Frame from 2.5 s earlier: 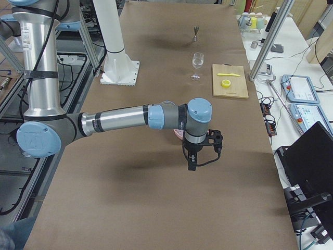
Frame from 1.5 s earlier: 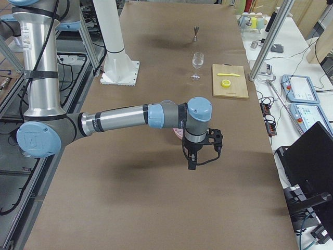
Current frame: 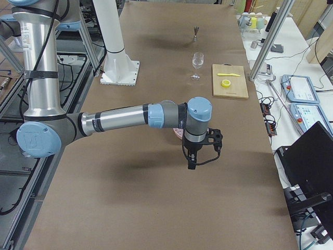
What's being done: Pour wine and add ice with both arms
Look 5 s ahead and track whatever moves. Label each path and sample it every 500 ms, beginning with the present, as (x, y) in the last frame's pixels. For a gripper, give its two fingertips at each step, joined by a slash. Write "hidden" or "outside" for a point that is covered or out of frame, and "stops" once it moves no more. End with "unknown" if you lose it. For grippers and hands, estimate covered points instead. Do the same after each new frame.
robot's left gripper: outside outside outside outside outside/(188, 1) (185, 8)/(187, 13) (182, 14)/(185, 20) (181, 20)/(184, 26) (184, 24)/(187, 29) (185, 25)/(189, 30) (187, 30)/(191, 36)

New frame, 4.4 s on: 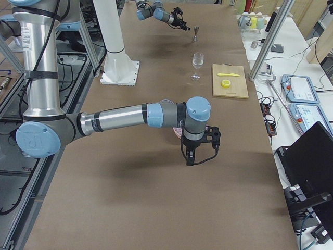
robot's left gripper: (185, 24)/(188, 30) (187, 29)/(191, 34) (187, 32)/(191, 37) (188, 33)/(192, 39) (189, 33)/(193, 39) (191, 30)/(195, 36) (192, 31)/(196, 37) (193, 31)/(197, 36) (195, 32)/(198, 35) stops

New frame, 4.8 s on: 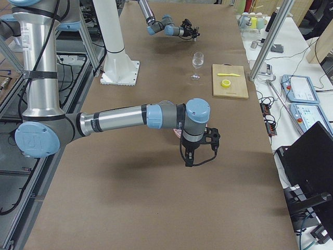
steel jigger: (196, 34) (196, 32) (197, 29) (199, 26) (200, 23) (198, 28) (196, 35) (194, 39) (193, 42) (192, 45) (192, 45)
robot's left gripper: (196, 33)/(198, 35) (196, 33)/(198, 35) (197, 31)/(198, 33) (200, 26)/(201, 28) (202, 24)/(203, 25) (203, 28)/(203, 30) (200, 36)/(200, 38) (195, 44)/(194, 45) (194, 46)/(193, 48) (193, 49)/(192, 51) (191, 50)/(190, 52)

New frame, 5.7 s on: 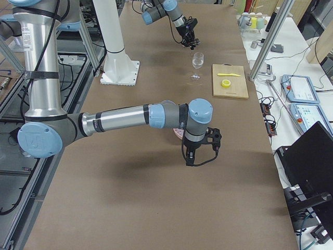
steel jigger: (193, 43) (193, 42) (194, 42) (194, 41) (195, 41) (196, 39) (197, 37) (198, 36) (203, 29) (209, 21) (215, 13)
robot's left gripper: (193, 48)/(191, 50) (193, 46)/(192, 49) (194, 45)/(193, 48) (195, 44)/(193, 46) (195, 42)/(193, 45) (197, 41)/(194, 43) (198, 40)/(195, 42) (199, 37)/(197, 39) (207, 26)/(205, 28) (215, 16)/(214, 19) (216, 16)/(216, 18)
robot's right gripper: (189, 146)/(189, 163) (189, 146)/(188, 164) (189, 147)/(188, 164) (189, 147)/(188, 164) (189, 147)/(188, 164) (189, 146)/(188, 163) (189, 146)/(188, 163) (189, 145)/(189, 163) (190, 144)/(189, 162) (191, 143)/(191, 160) (192, 140)/(192, 157)

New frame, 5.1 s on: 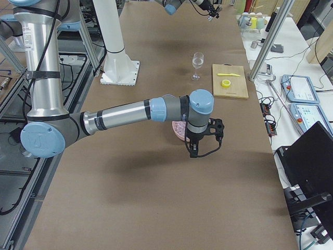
steel jigger: (215, 12) (214, 13) (213, 14) (211, 14) (208, 16) (205, 20) (203, 23) (203, 26) (201, 28) (200, 30) (200, 31)
robot's left gripper: (216, 16)/(217, 18) (215, 15)/(216, 17) (215, 14)/(216, 16) (211, 16)/(212, 17) (209, 17)/(210, 18) (206, 20)/(207, 21) (203, 25)/(204, 26) (204, 27)/(205, 29) (202, 30)/(203, 31) stops
robot's right gripper: (192, 138)/(192, 156) (192, 114)/(193, 130) (192, 101)/(193, 115) (192, 101)/(193, 113) (193, 107)/(194, 119) stops

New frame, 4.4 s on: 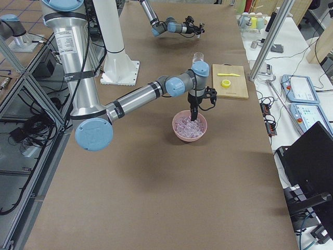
robot's left gripper: (202, 30)/(203, 32) (201, 30)/(203, 32) (201, 30)/(203, 32) (200, 29)/(203, 33) (199, 28)/(202, 33) (197, 23)/(200, 28) (197, 21)/(200, 26) (197, 16)/(199, 22) (201, 10)/(202, 16) (202, 2)/(203, 7) outside/(202, 4)
robot's right gripper: (192, 109)/(193, 121) (192, 109)/(193, 121) (192, 109)/(193, 121) (192, 108)/(193, 120) (192, 108)/(193, 120) (192, 108)/(193, 120) (192, 108)/(193, 120) (191, 107)/(192, 119) (189, 113)/(190, 124) (188, 116)/(189, 127) (187, 118)/(189, 129)

